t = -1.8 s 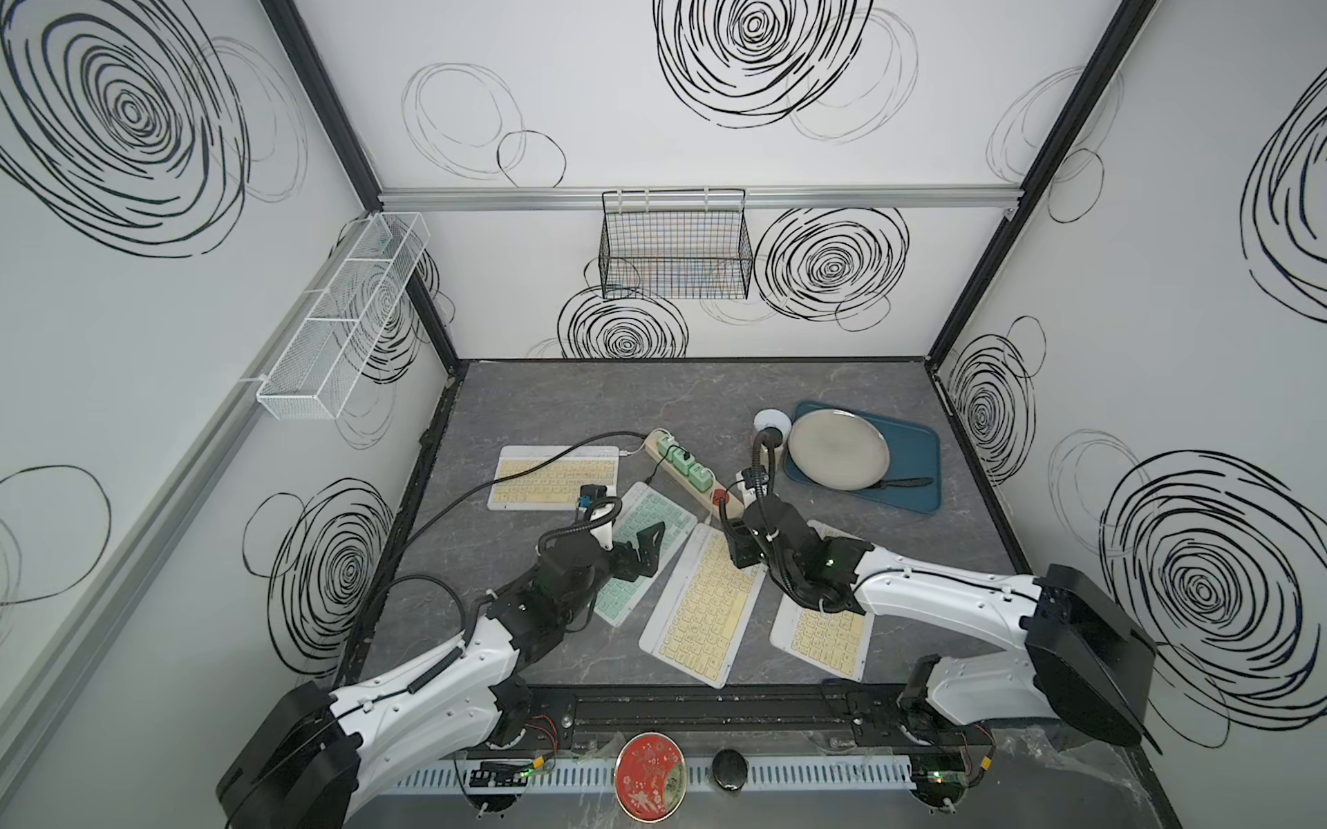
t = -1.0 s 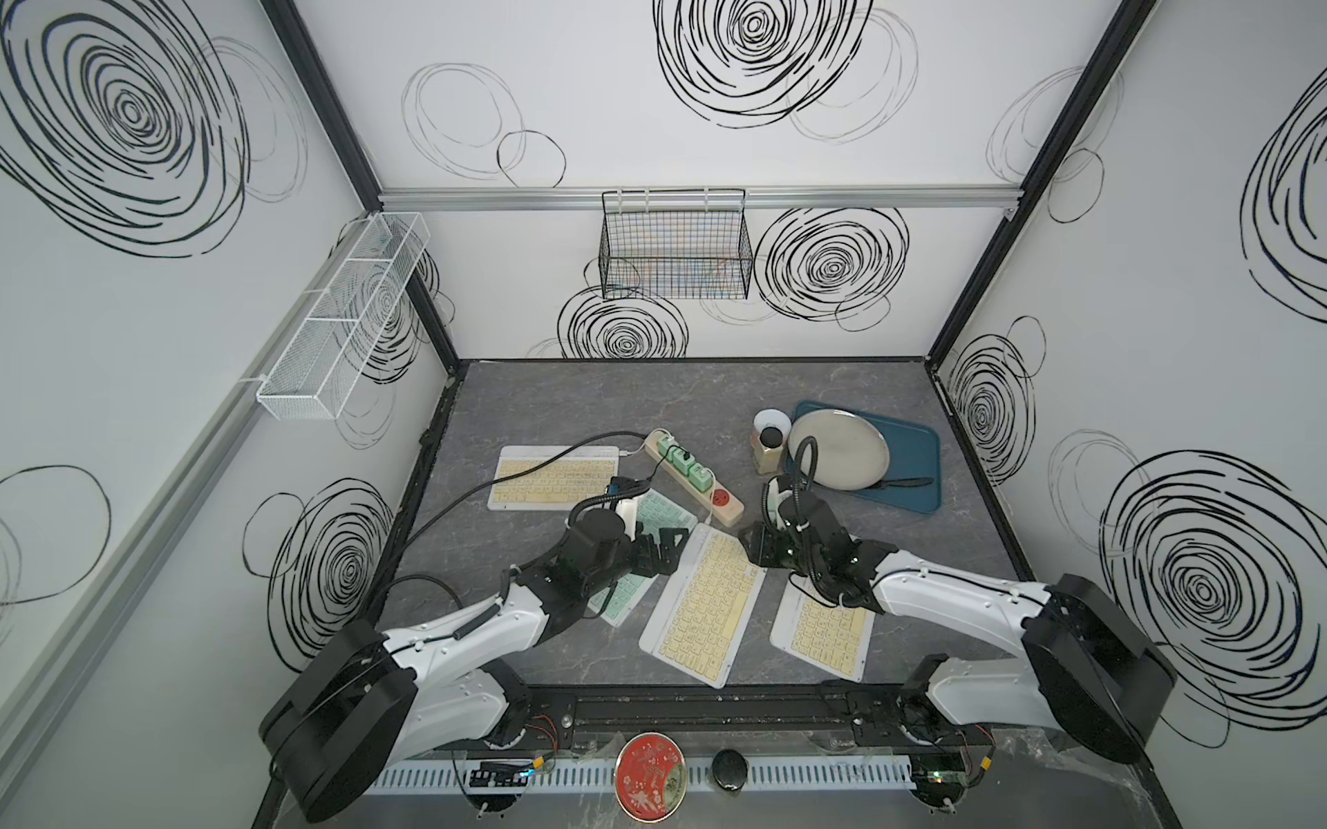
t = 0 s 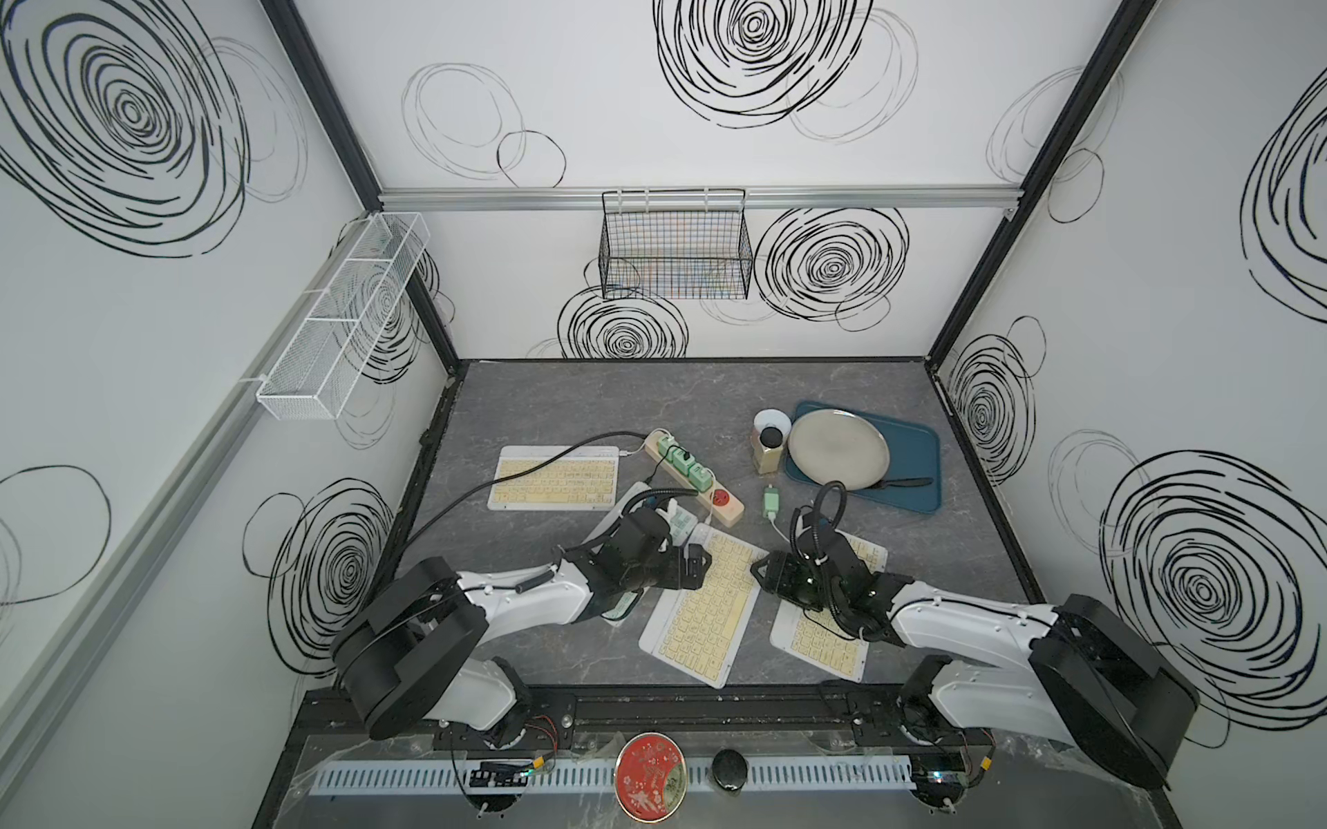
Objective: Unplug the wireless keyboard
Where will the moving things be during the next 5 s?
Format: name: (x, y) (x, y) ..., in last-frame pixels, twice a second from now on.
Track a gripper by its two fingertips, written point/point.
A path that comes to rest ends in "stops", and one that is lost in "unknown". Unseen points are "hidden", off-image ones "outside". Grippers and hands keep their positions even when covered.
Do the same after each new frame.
robot's left gripper: (665, 555)/(710, 560) (671, 548)/(717, 552) (669, 573)/(714, 576) (681, 555)/(724, 556) (680, 557)/(723, 557) (659, 535)/(699, 529) (651, 544)/(690, 537) (653, 544)/(692, 537) (655, 544)/(694, 538) (679, 550)/(711, 545) (700, 548)/(709, 545)
robot's right gripper: (752, 571)/(772, 581) (747, 574)/(770, 586) (745, 581)/(768, 593) (738, 567)/(759, 580) (744, 543)/(766, 551) (710, 507)/(734, 508) (697, 503)/(712, 502) (698, 496)/(707, 495) (698, 495)/(699, 495) (693, 487)/(694, 487) (691, 479)/(694, 480)

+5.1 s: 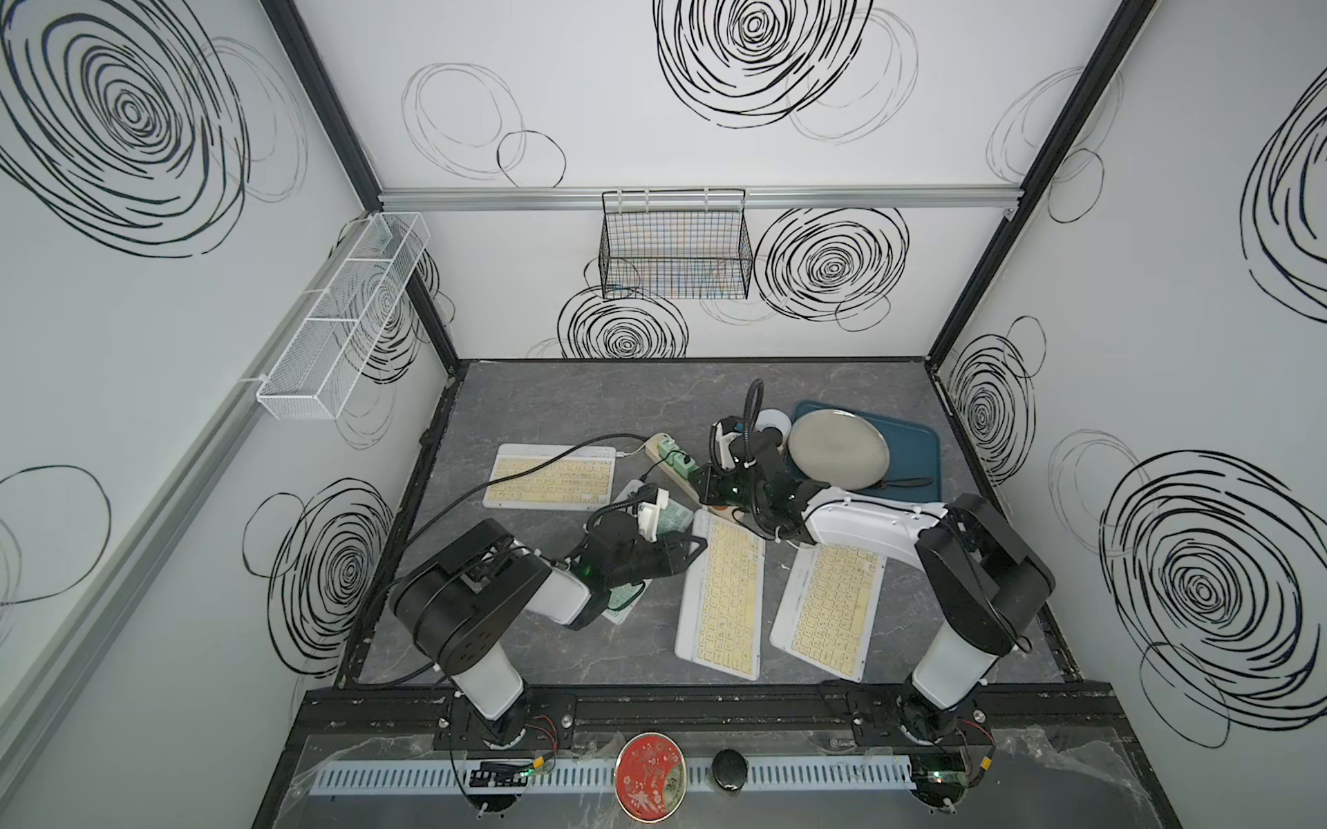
white keyboard with yellow keys: (721, 593) (718, 589) (709, 580) (709, 582) (709, 578) (706, 573) (703, 572) (703, 570) (703, 571) (705, 584) (705, 592)
robot's left gripper: (702, 545)/(708, 544) (701, 538)/(703, 538) (693, 530)/(695, 530) (695, 532)/(697, 532) (694, 527)/(696, 527) (690, 523)/(692, 523) (690, 524)/(692, 524) (689, 521)/(691, 521) (689, 523)/(691, 524) (691, 537)/(693, 537) (689, 541)/(691, 541)
robot's right gripper: (689, 477)/(695, 477) (704, 480)/(734, 485) (701, 478)/(722, 483) (690, 477)/(706, 480) (696, 469)/(703, 471) (693, 474)/(698, 475) (692, 476)/(695, 476) (695, 469)/(696, 470) (696, 471)/(697, 471) (718, 448)/(719, 449) (713, 451)/(714, 451)

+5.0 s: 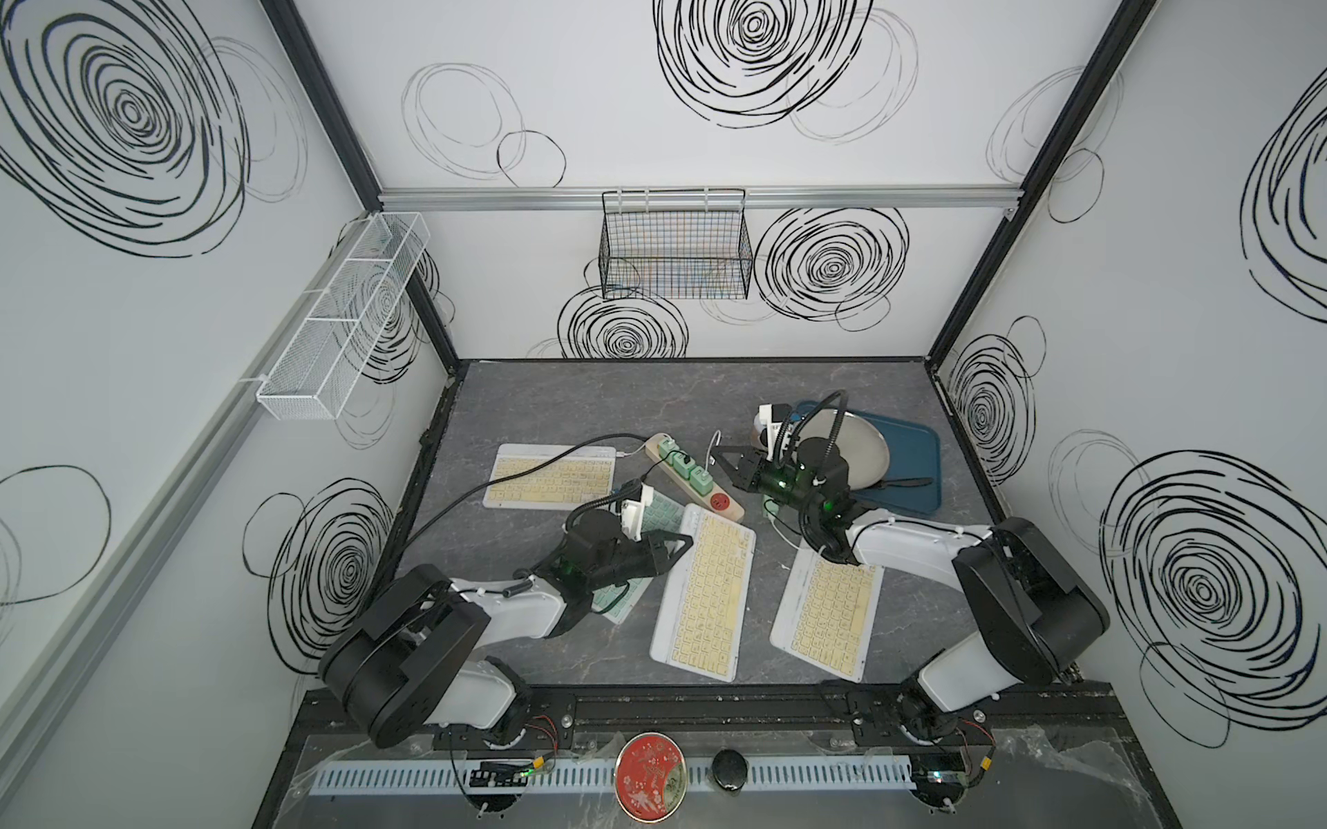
thin white charging cable: (755, 489) (753, 493) (753, 493) (753, 494) (753, 495) hidden hidden hidden (778, 526) stops
robot's left gripper: (689, 541)/(691, 541) (703, 538)/(705, 537) (705, 542)/(708, 541) (705, 545)/(708, 544) (684, 550)/(698, 544) (659, 523)/(678, 519) (616, 522)/(637, 515) (611, 517)/(632, 509) (615, 508)/(636, 501) (605, 467)/(633, 461) (639, 442)/(670, 440)
robot's right gripper: (713, 451)/(713, 451) (713, 459)/(714, 459) (714, 461)/(715, 461) (717, 469)/(719, 469) (716, 474)/(722, 475) (690, 497)/(701, 497) (686, 502)/(700, 503) (697, 500)/(715, 499) (699, 492)/(718, 489) (724, 463)/(746, 455) (719, 458)/(744, 448)

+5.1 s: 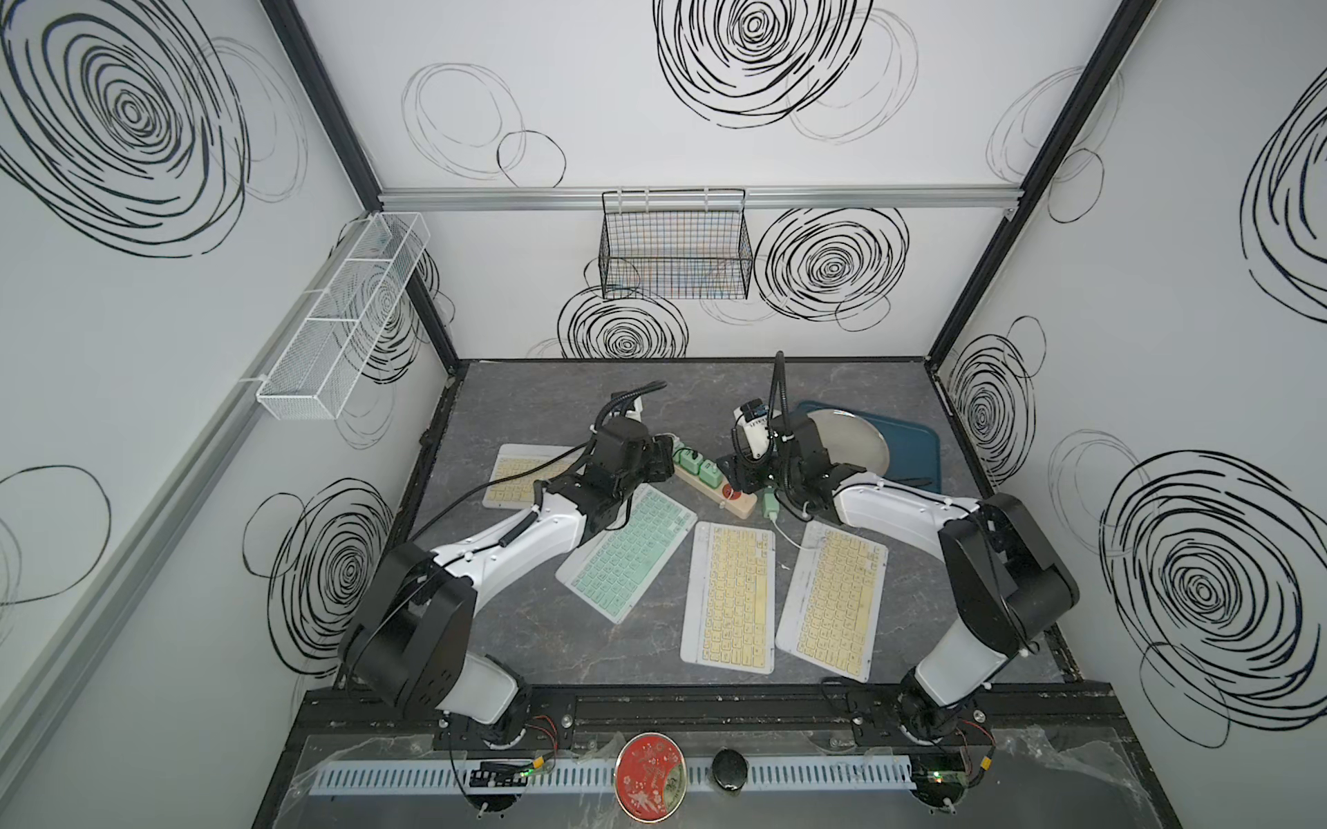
robot's left gripper: (640, 443)/(672, 441) (651, 447)/(684, 447) (657, 449)/(685, 450) (656, 456)/(677, 455) (655, 459)/(675, 454) (659, 453)/(680, 448) (666, 450)/(686, 446) (663, 457)/(683, 451) stops
robot's right gripper: (717, 463)/(742, 453) (708, 475)/(727, 466) (707, 477)/(718, 470) (706, 477)/(715, 471) (702, 479)/(712, 473) (700, 479)/(710, 473) stops

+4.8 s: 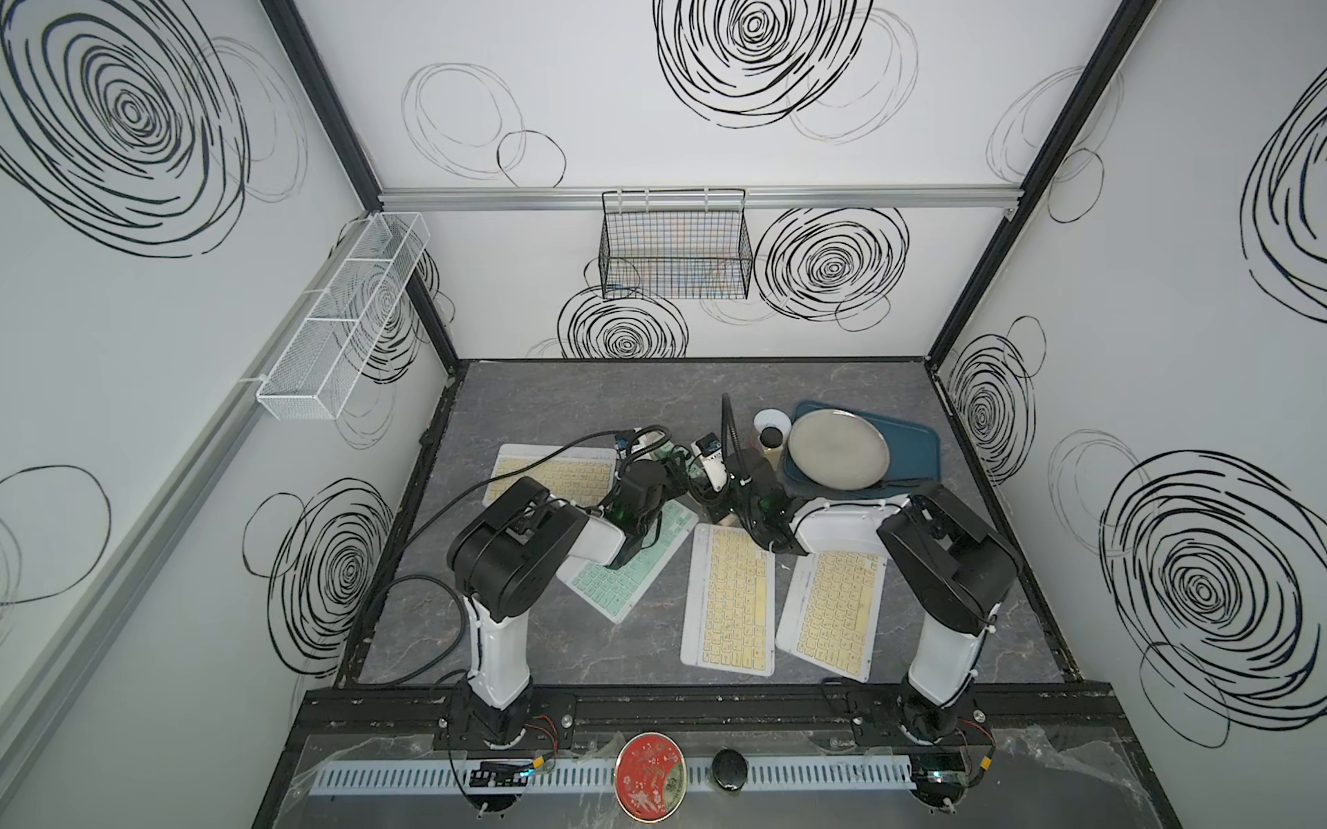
robot's left gripper: (668, 465)/(685, 459) (662, 470)/(680, 464) (649, 488)/(669, 481) (665, 494)/(689, 493) (663, 511)/(678, 511) (638, 484)/(657, 484) (646, 432)/(675, 448) (677, 364)/(681, 390) (682, 423)/(672, 445) (700, 457)/(686, 477) (704, 465)/(688, 486)
robot's right gripper: (692, 484)/(702, 477) (693, 482)/(703, 476) (693, 481)/(702, 476) (687, 479)/(696, 474) (679, 483)/(688, 478) (680, 490)/(706, 474) (722, 505)/(740, 496) (707, 522)/(729, 505) (701, 518)/(719, 504) (709, 515)/(723, 501) (715, 512)/(728, 498)

